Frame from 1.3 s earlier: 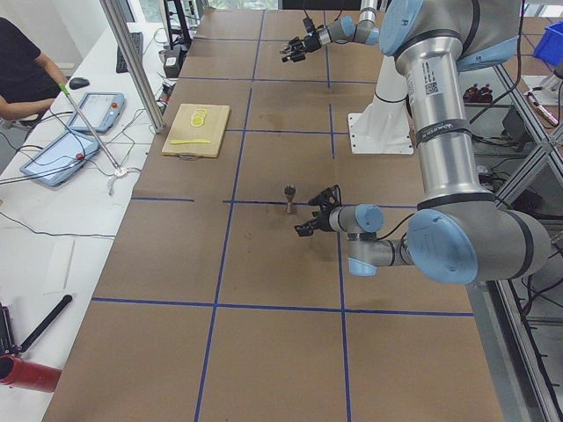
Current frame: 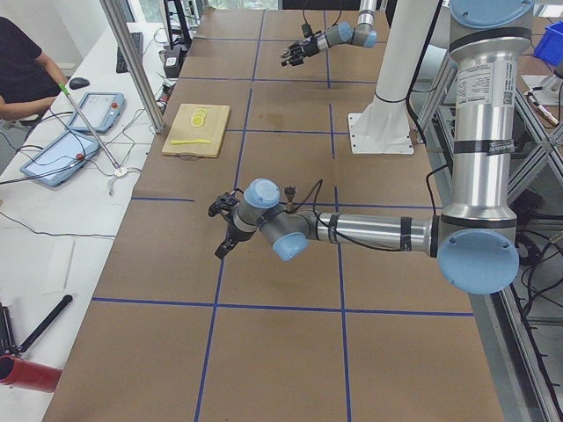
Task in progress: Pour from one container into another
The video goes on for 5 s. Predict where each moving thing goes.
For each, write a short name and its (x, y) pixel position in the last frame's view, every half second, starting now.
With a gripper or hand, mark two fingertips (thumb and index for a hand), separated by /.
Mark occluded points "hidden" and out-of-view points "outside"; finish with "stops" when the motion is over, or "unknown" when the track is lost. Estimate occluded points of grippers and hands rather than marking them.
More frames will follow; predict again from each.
small clear glass cup: (287, 59) (287, 63) (287, 67) (288, 70) stops
robot's left gripper: (221, 256)/(239, 239) (206, 246)/(223, 224) (215, 244)/(230, 221) (220, 245)/(235, 221) (220, 241)/(235, 217) (219, 234)/(235, 211) (218, 230)/(234, 207) stops
robot's right gripper: (281, 65)/(280, 59) (280, 70)/(280, 65) (280, 75)/(280, 69) (280, 78)/(280, 73) (281, 78)/(280, 73) (281, 78)/(280, 73) (281, 77)/(281, 72) (283, 77)/(282, 72) stops

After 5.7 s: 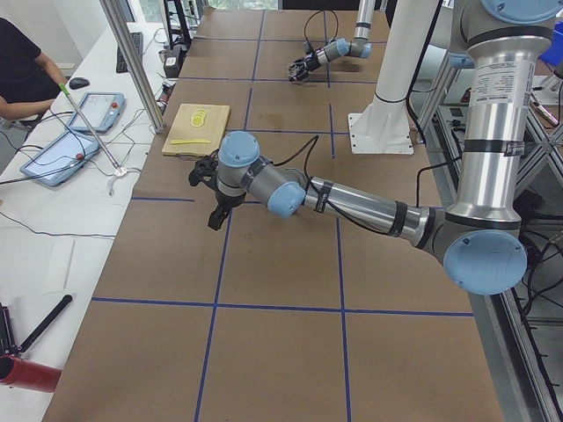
robot's left gripper: (218, 227)/(234, 205) (218, 227)/(234, 205) (218, 230)/(235, 207) (219, 233)/(235, 210) (218, 241)/(234, 218) (216, 250)/(232, 226) (219, 253)/(233, 229) (230, 252)/(244, 227) (233, 283)/(247, 257) (241, 284)/(253, 257) (237, 280)/(250, 253)
robot's right gripper: (288, 81)/(286, 72) (294, 80)/(291, 72) (302, 76)/(298, 70) (307, 69)/(302, 65) (310, 63)/(305, 59) (297, 50)/(292, 46) (283, 36)/(277, 29) (282, 20)/(276, 14) (284, 16)/(277, 11) (284, 11)/(278, 5) (291, 13)/(285, 6)

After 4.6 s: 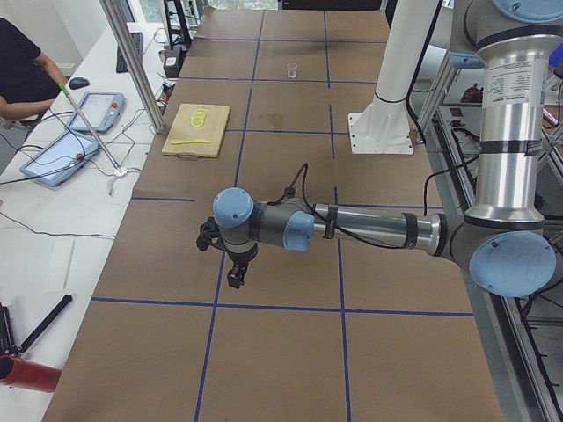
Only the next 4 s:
person's hand: (66, 84)/(67, 89) (63, 79)/(66, 84) (61, 74)/(64, 80) (58, 70)/(63, 76) stops
robot's left gripper: (241, 283)/(253, 256) (236, 278)/(249, 251) (246, 288)/(258, 260) (245, 290)/(257, 261) (246, 291)/(258, 262) (246, 293)/(259, 264) stops

